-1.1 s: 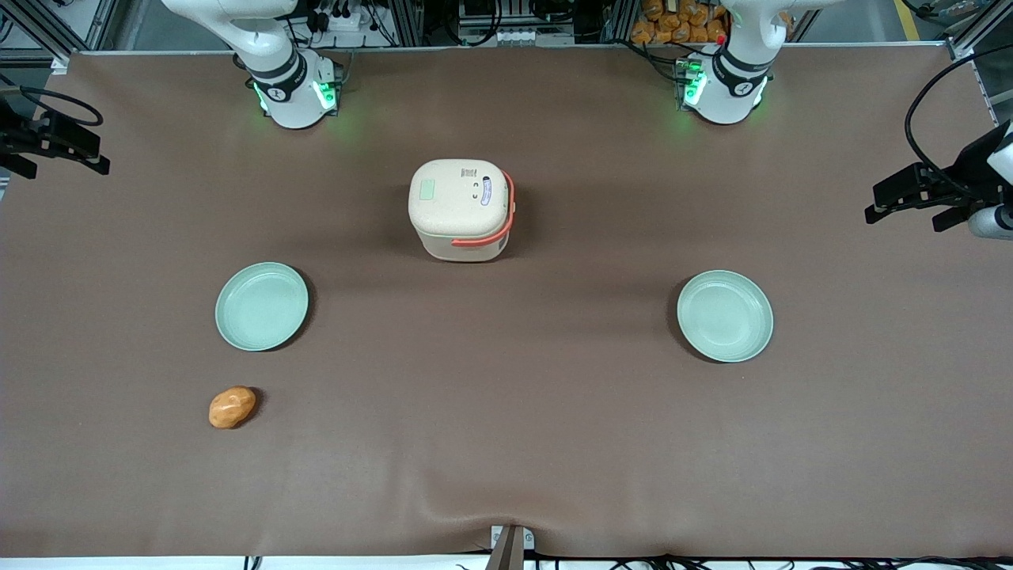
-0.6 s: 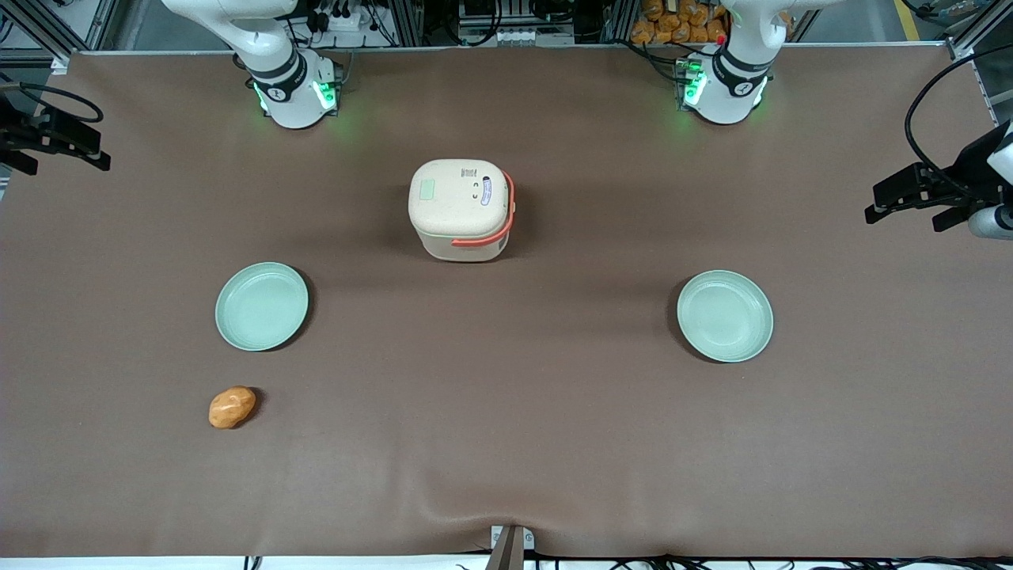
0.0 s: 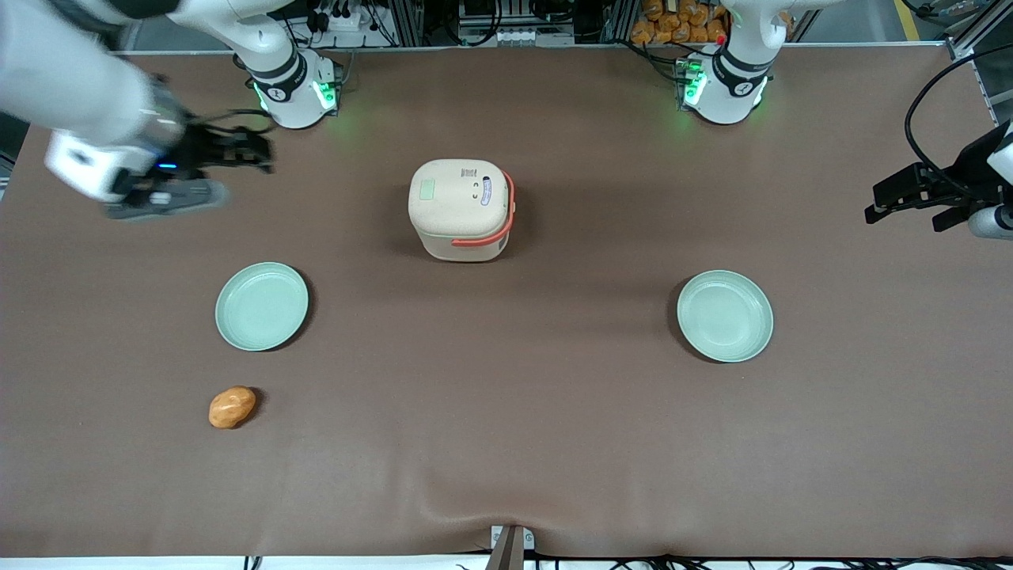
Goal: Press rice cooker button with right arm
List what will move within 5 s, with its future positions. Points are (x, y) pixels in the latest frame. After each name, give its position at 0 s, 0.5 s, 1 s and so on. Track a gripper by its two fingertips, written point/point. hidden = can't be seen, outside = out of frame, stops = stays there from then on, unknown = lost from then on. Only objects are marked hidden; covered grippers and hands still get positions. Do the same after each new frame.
gripper: (204, 179)/(264, 168) (337, 180)/(391, 172) (412, 178)/(437, 176) (417, 183)/(418, 183) (424, 183)/(424, 183) (424, 185)/(425, 185) (425, 187)/(426, 187) (426, 188)/(426, 188) (414, 191)/(418, 190) (377, 201)/(419, 201) (337, 221)/(390, 215)

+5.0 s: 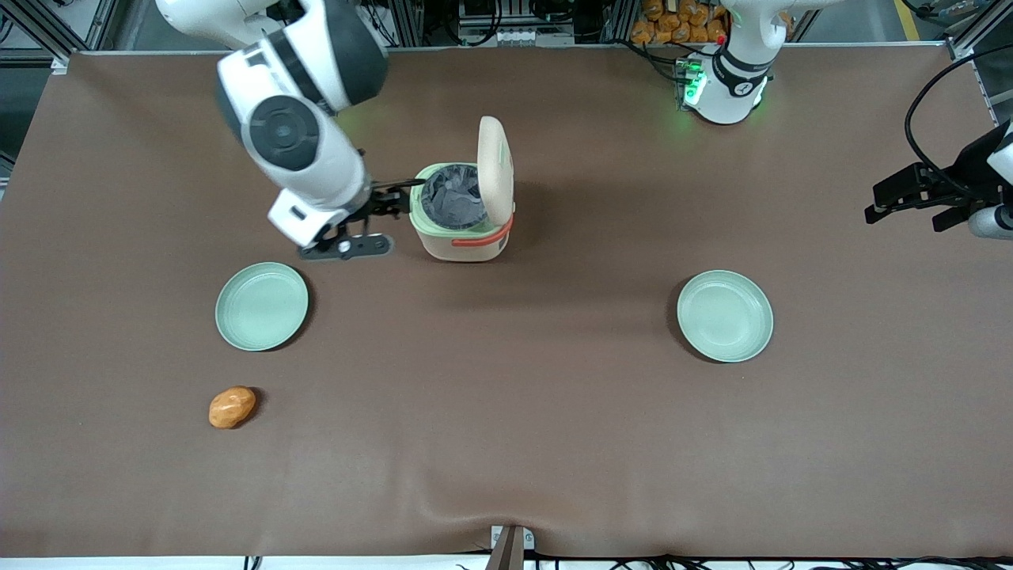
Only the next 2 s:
gripper: (342, 218)/(395, 213) (252, 253)/(307, 240) (144, 227)/(206, 218) (28, 201)/(96, 195) outside/(54, 170)

